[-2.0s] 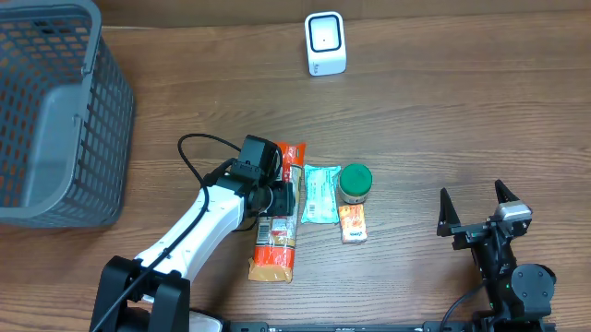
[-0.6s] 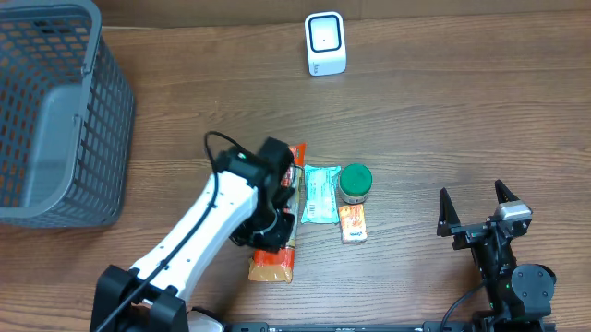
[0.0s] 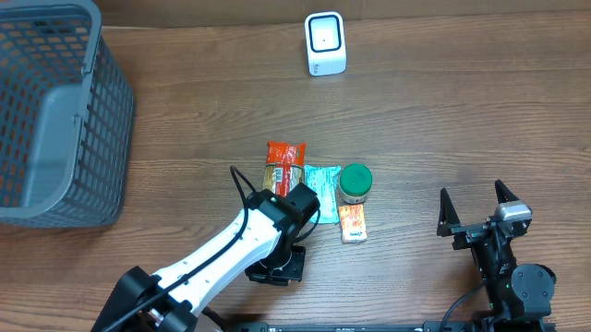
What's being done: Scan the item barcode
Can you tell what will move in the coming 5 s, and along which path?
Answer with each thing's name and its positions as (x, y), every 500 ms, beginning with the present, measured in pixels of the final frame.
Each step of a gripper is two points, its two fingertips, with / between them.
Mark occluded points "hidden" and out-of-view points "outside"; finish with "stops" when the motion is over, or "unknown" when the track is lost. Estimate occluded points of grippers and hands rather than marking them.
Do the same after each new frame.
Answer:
long red-ended spaghetti pack: (280, 210) (280, 208) (280, 205) (280, 201) (280, 195) stops
robot's left gripper: (279, 283)/(279, 283) (269, 280)/(270, 280) (274, 276)/(274, 276) (275, 268)/(275, 268) (276, 255)/(276, 255) (245, 194)/(245, 194) (243, 196)/(243, 196) (246, 205)/(246, 205) (253, 206)/(253, 206) (256, 206)/(257, 206) (251, 191)/(252, 191)

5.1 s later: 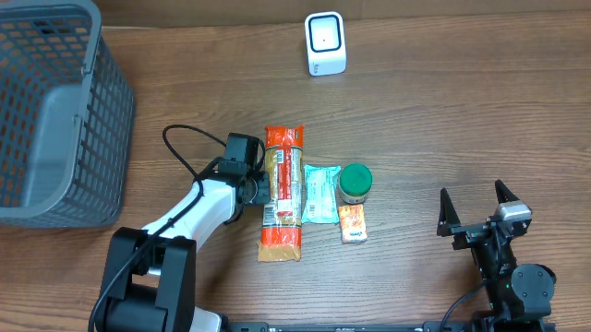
robot's left gripper: (252, 189)/(253, 189) (257, 186)/(261, 186) (250, 182)/(250, 182) (178, 128)/(196, 124) (145, 133)/(190, 120) stops
robot's right gripper: (449, 197)/(503, 187) (449, 197)/(503, 187) (449, 197)/(503, 187) (449, 197)/(503, 187) (449, 197)/(503, 187) (449, 197)/(503, 187) (450, 196)/(498, 187) (487, 165)/(549, 166) (451, 146)/(481, 151) (388, 195)/(406, 197) (368, 229)/(387, 227)

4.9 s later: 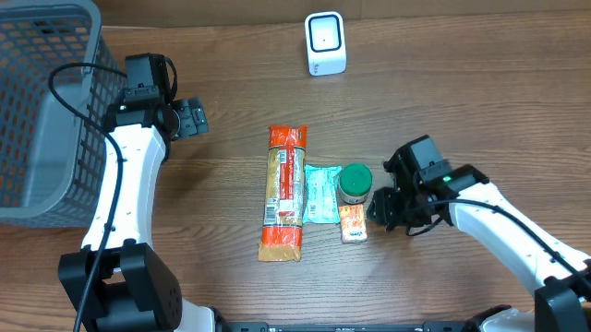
small orange packet: (353, 223) (353, 223) (353, 223) (355, 223) (364, 225) (372, 228) stops
robot's right gripper: (370, 225)/(389, 224) (355, 234)/(373, 229) (349, 240)/(367, 232) (350, 240)/(373, 233) (371, 244)/(385, 239) (367, 232)/(383, 227) (366, 236)/(371, 234) (365, 232)/(368, 231) (367, 224)/(372, 222) (366, 234)/(381, 229) (367, 232)/(386, 226)

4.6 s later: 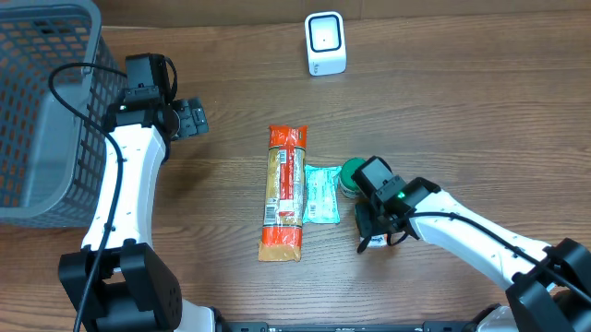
robot's right gripper: (364, 233)/(380, 229) (370, 236)/(388, 231) (373, 249)/(385, 247) (372, 253)/(384, 252) (364, 253)/(385, 251) (355, 235)/(385, 231) (380, 228)/(416, 225) (380, 243)/(412, 236) (377, 245)/(404, 237) (384, 237)/(399, 233) (381, 240)/(392, 237)

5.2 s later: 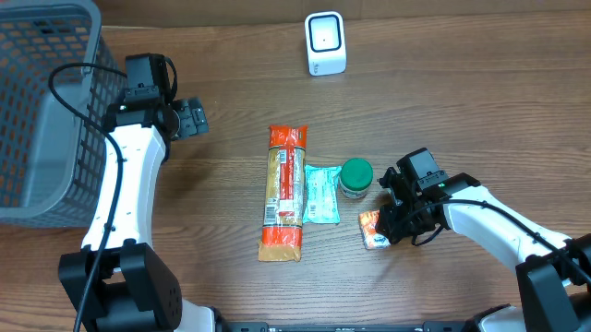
small orange packet: (375, 230) (372, 228) (355, 220) (325, 193) (308, 173) (304, 161) (305, 157) (314, 152) (314, 143) (331, 108) (351, 70)
robot's right gripper: (381, 240)/(391, 237) (386, 241)/(386, 241) (373, 237)/(373, 237) (325, 195)/(325, 195) (316, 181)/(316, 181) (310, 163)/(310, 163) (313, 158)/(313, 158) (324, 153)/(324, 153) (323, 147)/(323, 147) (338, 158)/(338, 158) (377, 104)/(377, 104)

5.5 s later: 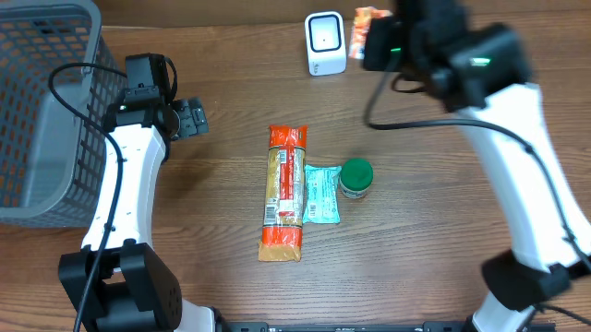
small orange packet: (369, 33) (339, 21) (315, 10) (329, 15) (331, 29) (330, 33) (342, 2) (381, 1) hidden hidden hidden
robot's right gripper: (375, 44)/(375, 44) (347, 45)/(347, 45) (316, 24)/(316, 24) (336, 34)/(336, 34) (330, 31)/(330, 31) (330, 44)/(330, 44) (344, 4)/(344, 4) outside outside (532, 56)/(532, 56) (539, 114)/(540, 114)

